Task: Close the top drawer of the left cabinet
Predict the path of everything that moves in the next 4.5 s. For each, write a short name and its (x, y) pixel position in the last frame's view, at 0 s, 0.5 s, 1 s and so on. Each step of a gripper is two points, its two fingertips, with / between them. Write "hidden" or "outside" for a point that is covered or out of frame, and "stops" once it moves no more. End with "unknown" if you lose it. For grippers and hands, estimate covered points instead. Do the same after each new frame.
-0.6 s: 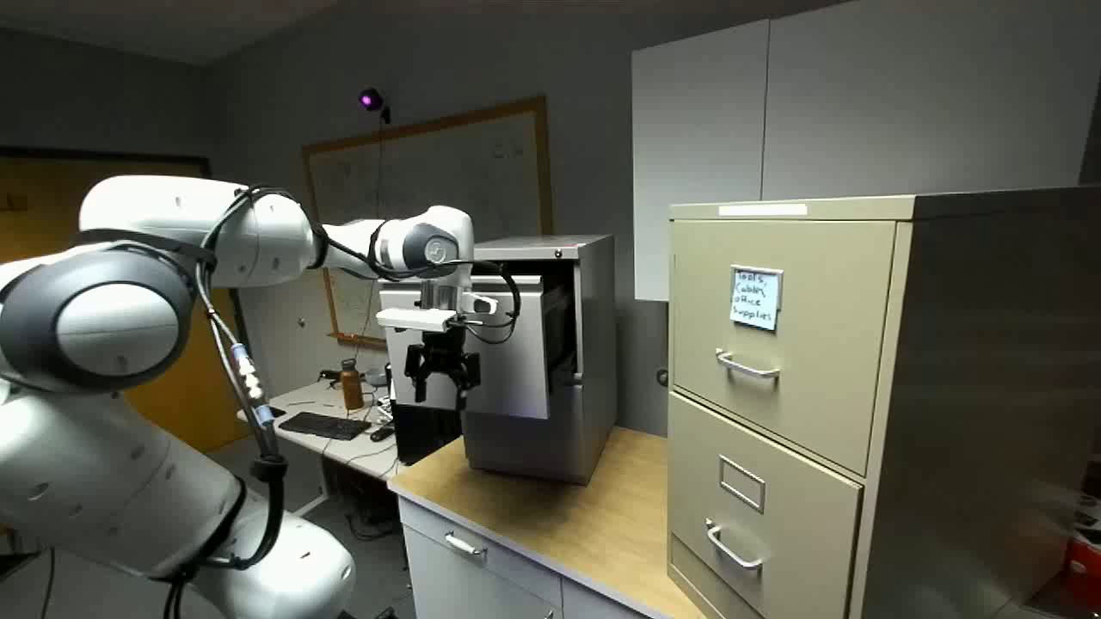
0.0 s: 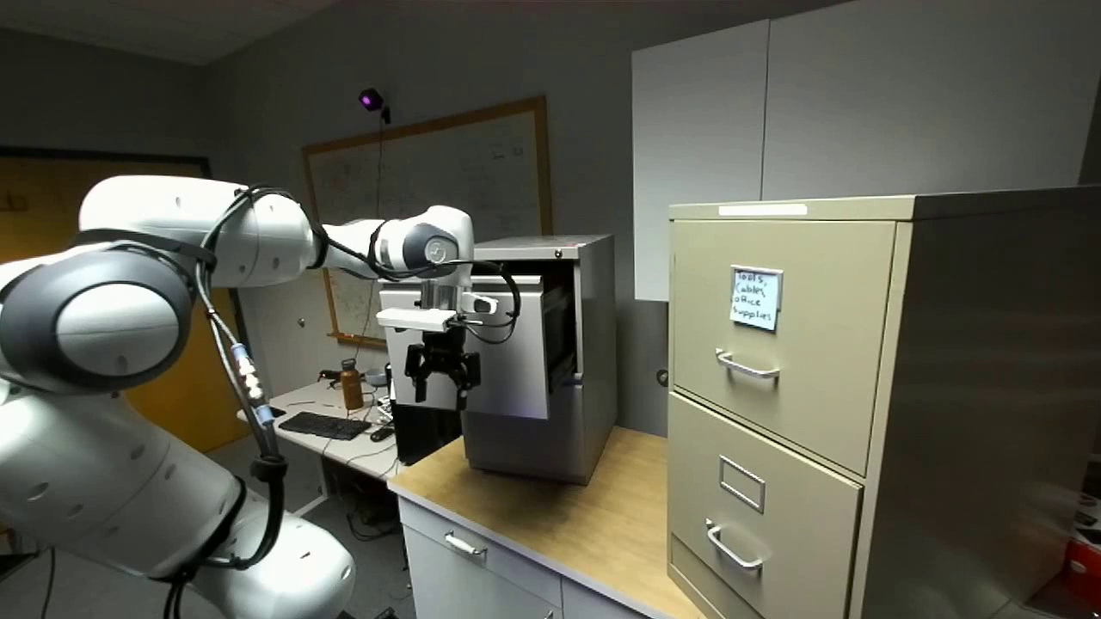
grey cabinet drawer: (475, 346) (475, 346) (475, 346) (475, 346) (476, 345) (484, 341) (496, 334) (507, 327) (512, 323) (514, 322)
gripper: (460, 409)/(423, 402) (460, 409)/(423, 402) (462, 402)/(428, 396) (461, 376)/(448, 375) (467, 337)/(467, 337) (475, 329)/(475, 329) (492, 319)/(492, 319) (494, 303)/(493, 303) stops

